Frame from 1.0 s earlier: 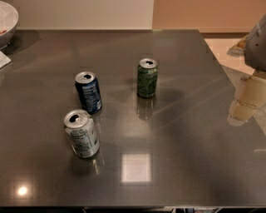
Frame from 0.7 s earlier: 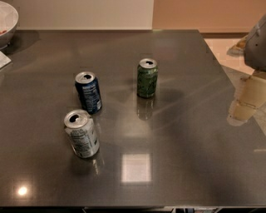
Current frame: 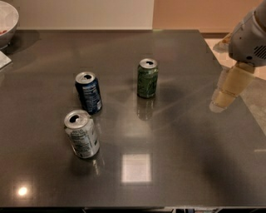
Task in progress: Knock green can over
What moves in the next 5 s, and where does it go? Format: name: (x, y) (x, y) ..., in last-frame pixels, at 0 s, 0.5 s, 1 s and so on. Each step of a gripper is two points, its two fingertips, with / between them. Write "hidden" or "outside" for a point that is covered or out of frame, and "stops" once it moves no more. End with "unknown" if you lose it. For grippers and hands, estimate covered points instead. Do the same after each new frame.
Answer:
green can: (147, 78) (147, 78) (147, 78) (147, 78) (147, 78) (147, 77) (150, 73) (155, 71) (162, 74) (163, 79) (162, 84)
robot gripper: (215, 108)/(216, 48) (190, 97)/(193, 47) (169, 93)/(176, 48) (154, 91)/(162, 52) (145, 89)/(153, 57) (139, 84)/(146, 63) (142, 77)/(148, 63) (147, 76)/(152, 62) (155, 81)/(160, 67) (158, 86)/(160, 71) (158, 92)/(160, 77)

